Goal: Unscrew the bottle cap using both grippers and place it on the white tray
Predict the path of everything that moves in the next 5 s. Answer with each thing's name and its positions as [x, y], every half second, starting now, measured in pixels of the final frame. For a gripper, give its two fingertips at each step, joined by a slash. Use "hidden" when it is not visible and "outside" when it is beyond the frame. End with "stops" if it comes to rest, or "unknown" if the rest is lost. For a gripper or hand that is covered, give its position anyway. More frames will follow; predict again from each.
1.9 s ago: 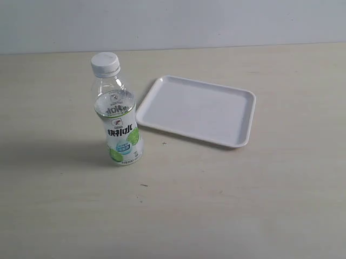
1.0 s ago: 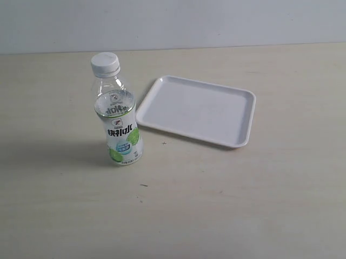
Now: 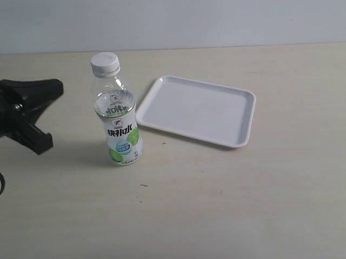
clear plastic bottle with lime label: [117, 115] [117, 115] [117, 115] [117, 115] [117, 115] [117, 115] [117, 115] [121, 115] [122, 113] [124, 117] [125, 119]
white bottle cap: [105, 64] [105, 64] [105, 64] [105, 64] [105, 64] [105, 64] [105, 64] [113, 63] [123, 60] [128, 63] [131, 66]
robot's left gripper: [65, 88]/[66, 88] [86, 121]/[87, 122] [84, 149]/[84, 149] [78, 138]/[102, 170] [93, 131]/[120, 168] [112, 120]/[136, 152] [131, 113]/[154, 145] [135, 118]/[149, 137] [132, 116]/[145, 136] [134, 121]/[146, 143] [134, 122]/[146, 145]

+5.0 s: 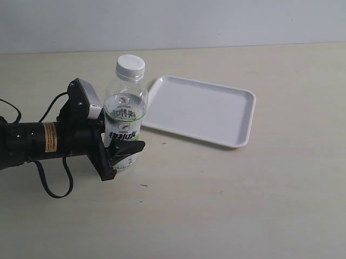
clear plastic bottle with lime label: [125, 119] [125, 120] [127, 125] [128, 126] [128, 127] [128, 127] [128, 128] stops
white bottle cap: [131, 66] [131, 68] [136, 76] [137, 79] [137, 81] [138, 81] [138, 81] [139, 82] [139, 81] [139, 80] [142, 78]
robot's left gripper: [134, 122]/[146, 145] [135, 123]/[146, 146] [136, 125]/[146, 150] [137, 126]/[146, 152] [137, 127]/[146, 153] [138, 127]/[146, 153] [138, 127]/[146, 152] [138, 128]/[146, 154] [139, 129]/[148, 155] stops
robot's right gripper: outside outside [306, 9]/[306, 9] [177, 69]/[178, 69] [116, 78]/[152, 67] [118, 85]/[151, 74] [119, 85]/[150, 74] [122, 85]/[148, 75] [123, 89]/[143, 74] [129, 93]/[134, 69] [139, 94]/[130, 68]

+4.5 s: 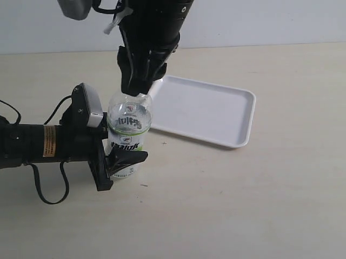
clear plastic bottle with lime label: [129, 129] [131, 128] [133, 127] [134, 124] [134, 120] [134, 118] [135, 118] [134, 119] [132, 121] [132, 124] [133, 125]
white bottle cap: [139, 80] [142, 78] [146, 75] [147, 71] [146, 65] [145, 62] [146, 63] [144, 65] [139, 69] [140, 72] [143, 73]
robot's left gripper: [140, 130]/[149, 155] [140, 130]/[149, 155] [141, 130]/[150, 153] [141, 128]/[150, 152] [142, 121]/[152, 145] [142, 120]/[152, 144] [142, 122]/[152, 145] [142, 122]/[152, 145] [143, 124]/[152, 148] [144, 126]/[152, 151] [144, 127]/[152, 152]
robot's right gripper: [129, 93]/[134, 69] [139, 94]/[130, 68] [156, 88]/[137, 65] [157, 90]/[136, 63] [134, 85]/[135, 40] [125, 61]/[162, 35] [125, 70]/[163, 51] [130, 76]/[155, 65] [137, 85]/[144, 62] [148, 88]/[136, 63] [157, 81]/[128, 64]

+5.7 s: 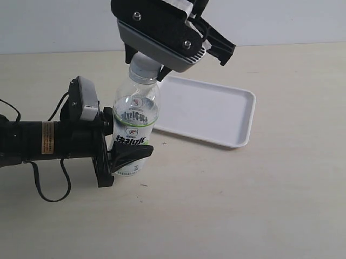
clear plastic bottle with lime label: [136, 121] [136, 122] [136, 122] [136, 122] [136, 121] [136, 120] [135, 118] [134, 117] [133, 115] [129, 117] [123, 118]
white bottle cap: [145, 67] [145, 67] [145, 68] [145, 68] [145, 66] [146, 64] hidden hidden hidden hidden [230, 46]
robot's left gripper: [146, 125]/[154, 150] [146, 126]/[154, 151] [146, 126]/[154, 151] [146, 126]/[154, 151] [146, 125]/[154, 150] [146, 124]/[154, 149] [145, 124]/[154, 149] [147, 121]/[155, 146] [146, 122]/[156, 145] [147, 130]/[156, 154] [133, 123]/[144, 143]
robot's right gripper: [159, 77]/[130, 59] [161, 78]/[130, 58] [163, 87]/[118, 51] [134, 90]/[145, 51] [121, 82]/[156, 58] [133, 78]/[150, 60] [147, 81]/[137, 55] [140, 61]/[109, 35] outside [216, 42]/[233, 31] [214, 53]/[231, 43]

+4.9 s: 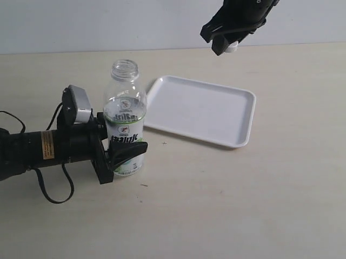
clear plastic bottle with lime label: [125, 118] [114, 117] [112, 120] stops
white bottle cap: [230, 46] [229, 44] [229, 44] [229, 44] [217, 53] [208, 72] [200, 91] [195, 102] stops
robot's left gripper: [138, 125]/[148, 146] [131, 123]/[142, 143] [131, 123]/[144, 153] [121, 124]/[134, 156] [87, 126]/[96, 159] [89, 133]/[89, 134] [89, 131]/[89, 132] [89, 131]/[89, 131] [87, 123]/[87, 124] stops
robot's right gripper: [214, 54]/[231, 43] [214, 52]/[231, 41] [214, 51]/[231, 41] [214, 52]/[231, 41] [201, 62]/[217, 53] [186, 83]/[200, 75] [187, 106]/[199, 98] [182, 108]/[204, 94] [199, 65]/[216, 58] [261, 26]/[261, 26] outside

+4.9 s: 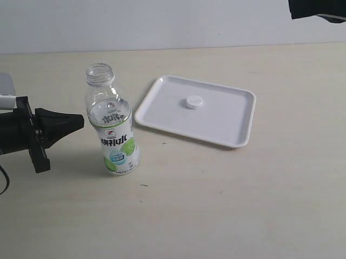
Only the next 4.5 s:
robot's left gripper: [86, 121]/[86, 121] [86, 121]/[86, 121] [79, 108]/[79, 108] [4, 64]/[4, 64] outside outside outside outside outside outside
robot's right gripper: [290, 2]/[290, 2] outside outside outside outside outside outside outside stops

